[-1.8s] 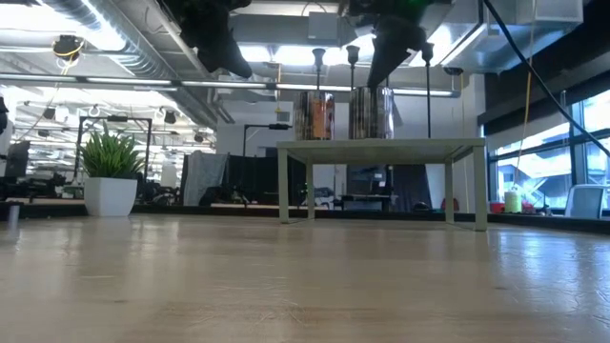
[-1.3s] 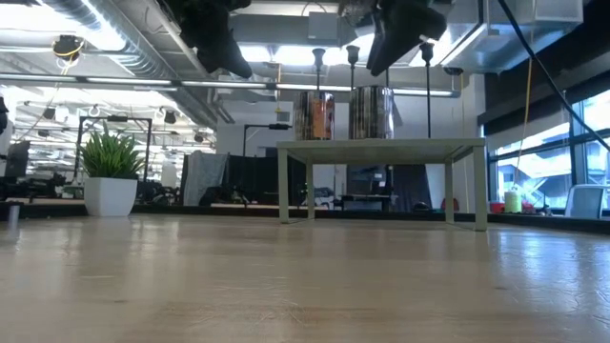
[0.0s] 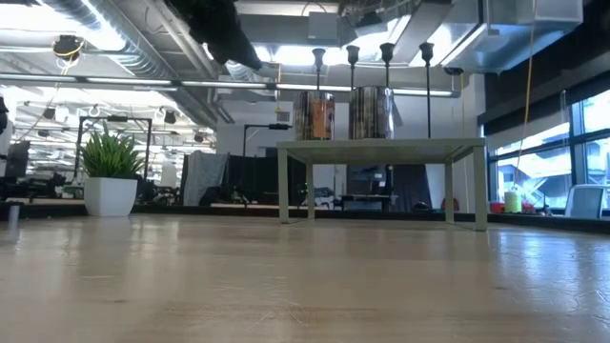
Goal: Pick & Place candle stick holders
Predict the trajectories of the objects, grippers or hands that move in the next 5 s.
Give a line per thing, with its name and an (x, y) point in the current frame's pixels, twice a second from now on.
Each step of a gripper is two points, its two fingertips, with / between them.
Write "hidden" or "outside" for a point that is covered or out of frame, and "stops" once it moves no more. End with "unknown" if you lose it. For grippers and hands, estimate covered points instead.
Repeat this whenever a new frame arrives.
shiny metal candle holder with tag: hidden hidden hidden (605, 192) (598, 192) (590, 192) stops
robot's left gripper: (259, 68)/(258, 66) (268, 58)/(268, 57) (268, 58)/(268, 56) (266, 59)/(266, 57) stops
robot's right gripper: outside outside outside (606, 115)/(600, 117) (577, 105)/(572, 108) (551, 102)/(547, 106) (515, 113)/(512, 116) (496, 119)/(495, 122) (486, 121)/(485, 123) (486, 101)/(488, 105) (599, 43)/(595, 76)

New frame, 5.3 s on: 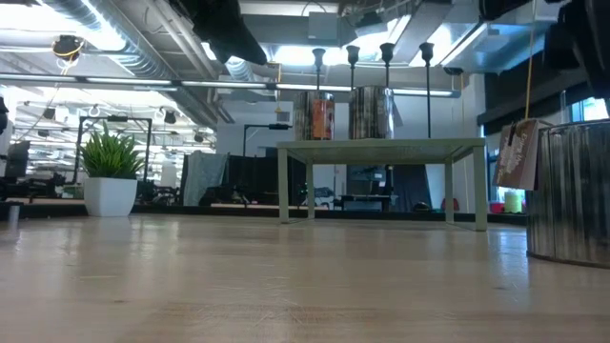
shiny metal candle holder with tag: (589, 192) (590, 192) (582, 193) (584, 173) (585, 152) (490, 103) (436, 98) (433, 105) (434, 110) stops
robot's right gripper: outside outside outside outside outside (511, 33)/(511, 33) (447, 66)/(447, 66) (438, 77)/(438, 77) (435, 86)/(435, 86) stops

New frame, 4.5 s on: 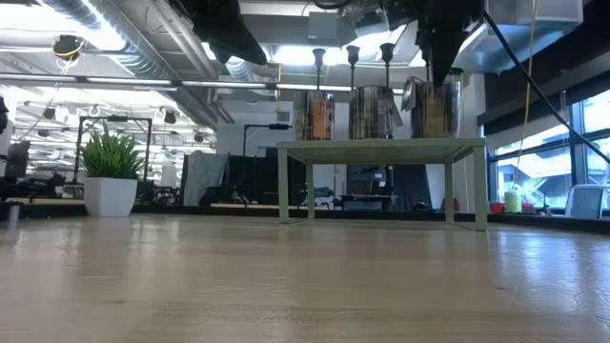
robot's right gripper: (438, 87)/(438, 87) (437, 87)/(437, 87) (437, 87)/(437, 87) (438, 83)/(438, 83) (438, 83)/(438, 83) (437, 84)/(437, 84) (438, 84)/(437, 84) (438, 84)/(438, 84) (438, 83)/(437, 83) (436, 35)/(435, 38) outside/(442, 7)

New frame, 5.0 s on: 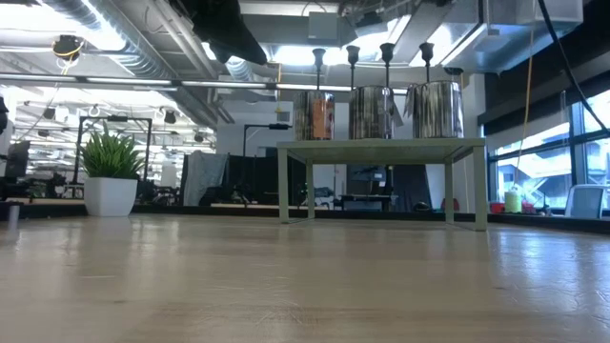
robot's left gripper: (264, 63)/(263, 61) (264, 62)/(264, 60) outside outside (138, 10)/(137, 7) (153, 22)/(152, 19) (166, 47)/(165, 45) (170, 78)/(169, 76) (169, 89)/(169, 88) stops
robot's right gripper: outside/(442, 7) outside outside outside (490, 17)/(484, 25) (502, 44)/(495, 51) (488, 69)/(481, 76) (483, 78)/(477, 84) (482, 85)/(476, 91) (480, 97)/(474, 102) (480, 96)/(474, 102)

